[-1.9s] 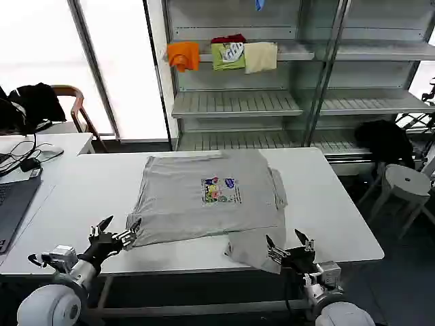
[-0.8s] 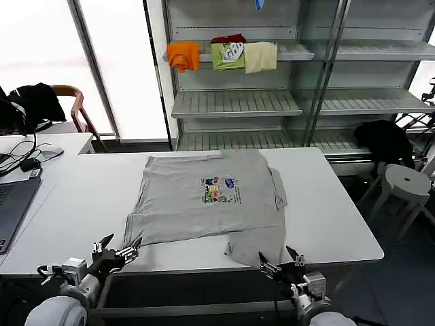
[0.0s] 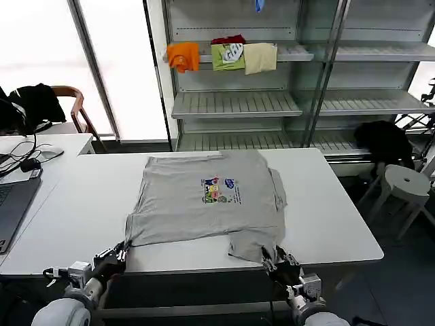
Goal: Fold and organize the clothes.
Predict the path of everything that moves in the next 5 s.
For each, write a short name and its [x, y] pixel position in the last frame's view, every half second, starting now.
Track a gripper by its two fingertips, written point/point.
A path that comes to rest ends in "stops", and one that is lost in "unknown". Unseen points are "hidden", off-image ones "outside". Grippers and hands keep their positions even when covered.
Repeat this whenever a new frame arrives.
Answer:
gray printed shirt: [212, 202] [212, 200] [211, 196] [211, 187] [209, 183] stops
robot's left gripper: [128, 241]/[128, 241] [127, 236]/[127, 236] [129, 214]/[129, 214] [131, 196]/[131, 196] [132, 187]/[132, 187] [127, 188]/[147, 186] [121, 187]/[143, 186] [121, 195]/[143, 195] [123, 200]/[145, 200] [134, 201]/[137, 201] [137, 203]/[137, 203]
robot's right gripper: [268, 251]/[268, 251] [272, 235]/[272, 235] [269, 208]/[269, 208] [259, 178]/[259, 178] [254, 170]/[254, 170] [243, 167]/[263, 164] [254, 156]/[274, 154] [267, 172]/[287, 170] [278, 195]/[286, 195] [276, 201]/[276, 201] [275, 200]/[275, 200]

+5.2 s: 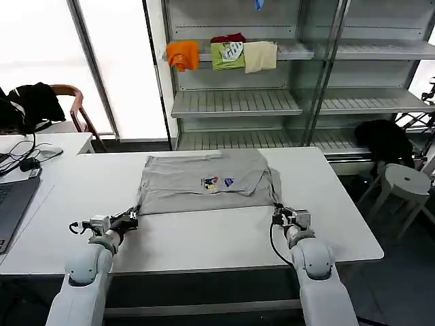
gray printed shirt: [209, 183] [208, 186] [203, 197] [199, 210] [197, 214] [196, 216] stops
robot's left gripper: [137, 205]/[137, 205] [134, 207]/[134, 207] [123, 216]/[123, 216] [108, 232]/[112, 233] [93, 241]/[119, 244] [91, 230]/[118, 232] [102, 196]/[127, 198] [120, 175]/[141, 176] [125, 177]/[145, 178] [126, 181]/[146, 182] [134, 183]/[134, 183]
robot's right gripper: [274, 200]/[274, 200] [273, 205]/[273, 205] [273, 220]/[273, 220] [273, 237]/[273, 237] [260, 245]/[284, 238] [268, 225]/[294, 219] [260, 187]/[283, 183] [243, 168]/[263, 165] [238, 165]/[256, 162] [242, 169]/[252, 167] [248, 171]/[248, 171]

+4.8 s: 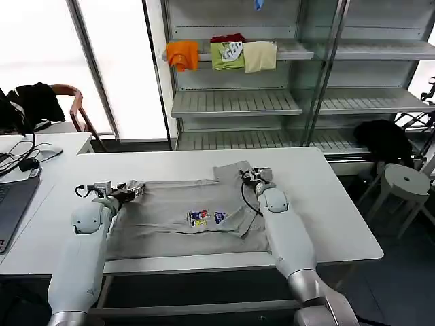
gray printed shirt: [194, 218] [195, 216] [194, 217] [193, 221] [191, 225] [190, 229] [190, 230] [191, 230] [191, 230] [194, 230] [190, 230]
robot's left gripper: [132, 183]/[140, 183] [136, 184]/[136, 184] [135, 183]/[135, 183] [131, 175]/[131, 175] [125, 184]/[125, 184] [121, 200]/[121, 200] [113, 209]/[132, 209] [109, 209]/[129, 210] [99, 216]/[122, 214] [115, 223]/[117, 223] [122, 226]/[122, 226]
robot's right gripper: [248, 170]/[248, 170] [248, 172]/[248, 172] [244, 168]/[244, 168] [236, 161]/[236, 161] [245, 179]/[245, 179] [254, 198]/[254, 198] [247, 209]/[269, 204] [265, 213]/[288, 207] [289, 196]/[314, 194] [293, 192]/[317, 191] [293, 191]/[318, 191]

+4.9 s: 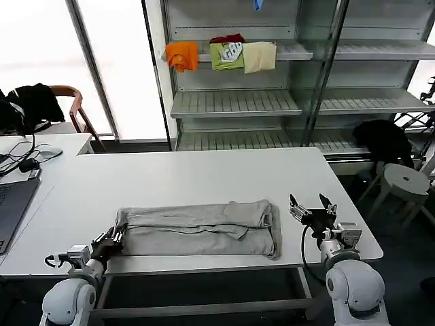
gray printed shirt: [196, 230] [165, 227] [137, 224] [129, 223] [150, 226] [154, 227] stops
robot's left gripper: [121, 226]/[121, 225] [119, 222]/[119, 222] [61, 199]/[61, 199] [70, 181]/[70, 181] [153, 200]/[153, 200] [174, 212]/[196, 218] [189, 221]/[211, 227] [173, 205]/[196, 209] [112, 199]/[135, 200] [108, 214]/[131, 214] [123, 220]/[123, 220]
robot's right gripper: [293, 192]/[318, 191] [292, 192]/[317, 191] [290, 192]/[314, 192] [289, 195]/[314, 194] [296, 198]/[320, 197] [291, 197]/[315, 196] [287, 197]/[311, 196] stops

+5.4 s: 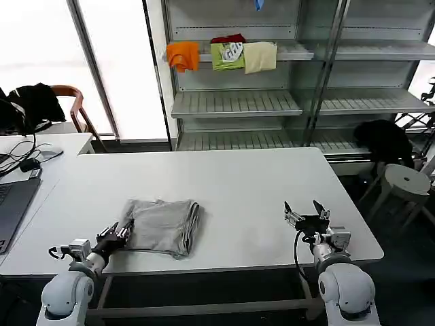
gray printed shirt: [157, 228] [131, 221] [64, 200] [58, 200] [111, 208] [156, 211] [169, 213] [169, 213] [169, 213] [173, 214] [191, 214]
robot's left gripper: [127, 221]/[127, 221] [120, 217]/[120, 217] [43, 183]/[43, 183] [32, 162]/[32, 162] [114, 192]/[114, 192] [175, 194]/[197, 201] [197, 186]/[221, 194] [162, 186]/[186, 190] [122, 199]/[146, 199] [104, 203]/[128, 201] [101, 204]/[125, 202]
robot's right gripper: [287, 199]/[311, 198] [288, 199]/[312, 197] [285, 197]/[309, 195] [287, 202]/[310, 201] [291, 204]/[315, 202] [285, 202]/[309, 201] [254, 198]/[276, 197] [204, 203]/[224, 203] [202, 212]/[202, 212] [206, 211]/[206, 211] [219, 203]/[219, 203]

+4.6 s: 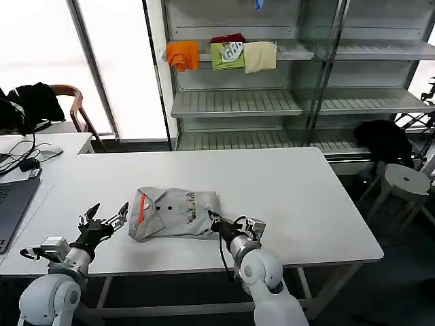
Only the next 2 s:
gray printed shirt: [174, 214] [196, 214] [217, 214] [222, 214] [222, 214]
robot's left gripper: [102, 203]/[126, 201] [102, 203]/[126, 202] [108, 205]/[132, 203] [106, 201]/[130, 200] [113, 194]/[136, 194]
robot's right gripper: [207, 210]/[207, 210] [223, 202]/[223, 202] [253, 207]/[273, 209] [277, 200]/[301, 196] [300, 195]/[325, 190]

